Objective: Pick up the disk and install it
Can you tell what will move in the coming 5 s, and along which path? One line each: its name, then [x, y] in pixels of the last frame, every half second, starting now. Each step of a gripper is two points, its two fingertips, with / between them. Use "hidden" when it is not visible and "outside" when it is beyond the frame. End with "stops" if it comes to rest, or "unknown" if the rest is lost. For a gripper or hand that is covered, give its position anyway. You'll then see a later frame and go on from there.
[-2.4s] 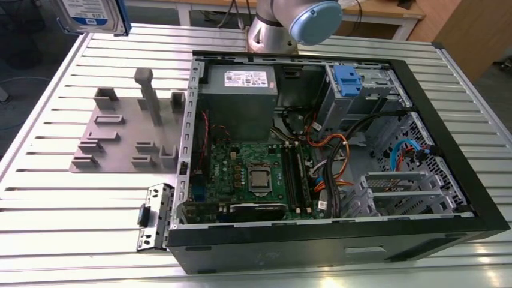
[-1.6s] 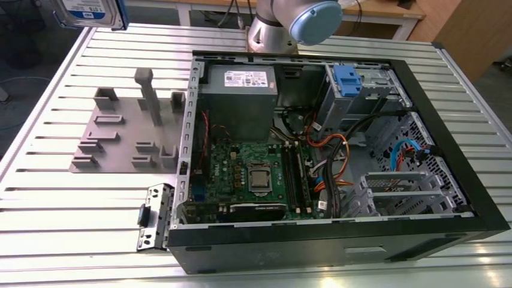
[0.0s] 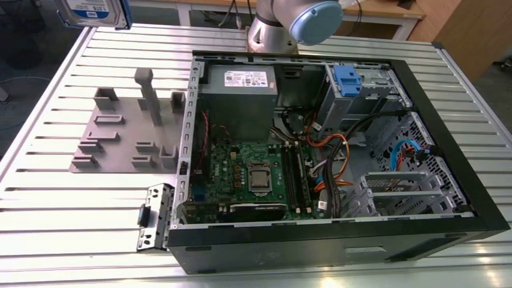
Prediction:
hard disk in blue caddy: [91, 10] [100, 11] [108, 11] [117, 11] [124, 11] [131, 11] [138, 11] [145, 11] [152, 11] [159, 11] [165, 11]

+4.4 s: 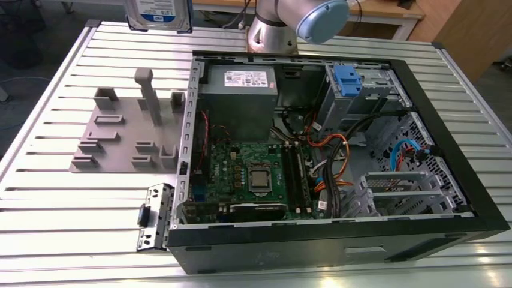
hard disk in blue caddy: [158, 11] [164, 11] [170, 11] [176, 12] [182, 12] [188, 12] [194, 12] [199, 12] [205, 12] [209, 12] [214, 12]

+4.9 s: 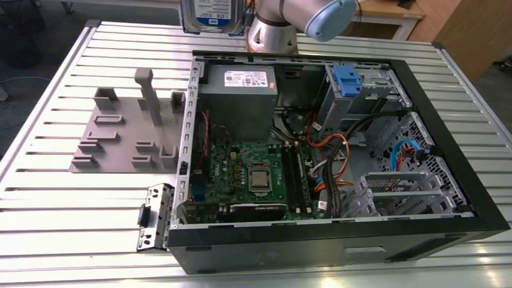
hard disk in blue caddy: [213, 12] [219, 12] [224, 12] [230, 13] [236, 13] [241, 13] [246, 13] [251, 13] [257, 13] [261, 13] [263, 14]

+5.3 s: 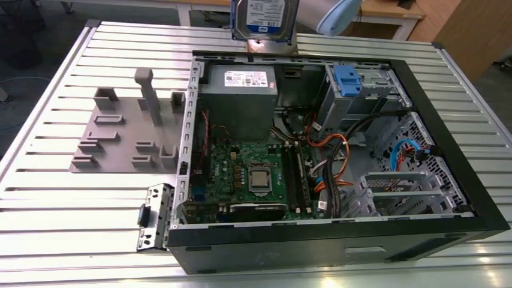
hard disk in blue caddy: [265, 14] [266, 16] [267, 17] [268, 18] [269, 19] [270, 21] [271, 22] [272, 22] [273, 23] stops
gripper: outside outside outside outside outside outside outside outside outside stops

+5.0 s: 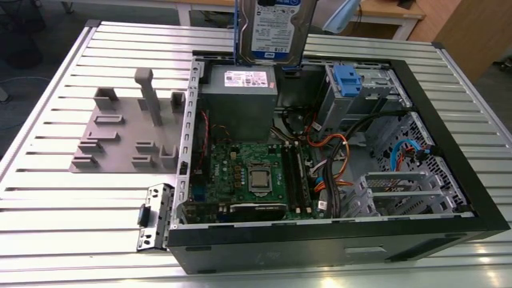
hard disk in blue caddy: [275, 26] [276, 27] [277, 28] [278, 29] [279, 31] [280, 32] [281, 33] [282, 34] [283, 35] stops
gripper: outside/[265, 2] outside/[266, 4] outside/[266, 6] outside/[268, 7] outside/[268, 9] outside/[269, 10] [269, 1]/[270, 12] [270, 3]/[271, 14] [270, 4]/[272, 15] stops

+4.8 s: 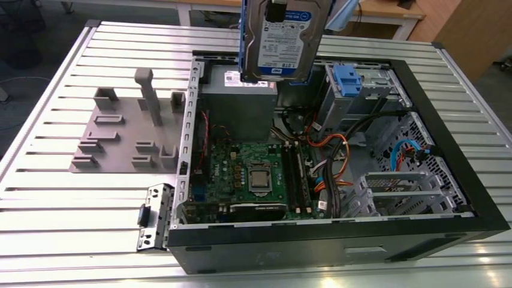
hard disk in blue caddy: [285, 37] [286, 38] [287, 39] [288, 40] [289, 41] [290, 43] [291, 45] [292, 47] [293, 50] [293, 52] [294, 55]
gripper: [272, 6]/[273, 18] [273, 8]/[274, 19] [274, 9]/[275, 21] [274, 11]/[276, 22] [275, 13]/[277, 24] [276, 14]/[278, 27] [277, 17]/[279, 30] [279, 21]/[281, 34] [279, 24]/[281, 37] [280, 26]/[282, 40] [281, 29]/[283, 42]

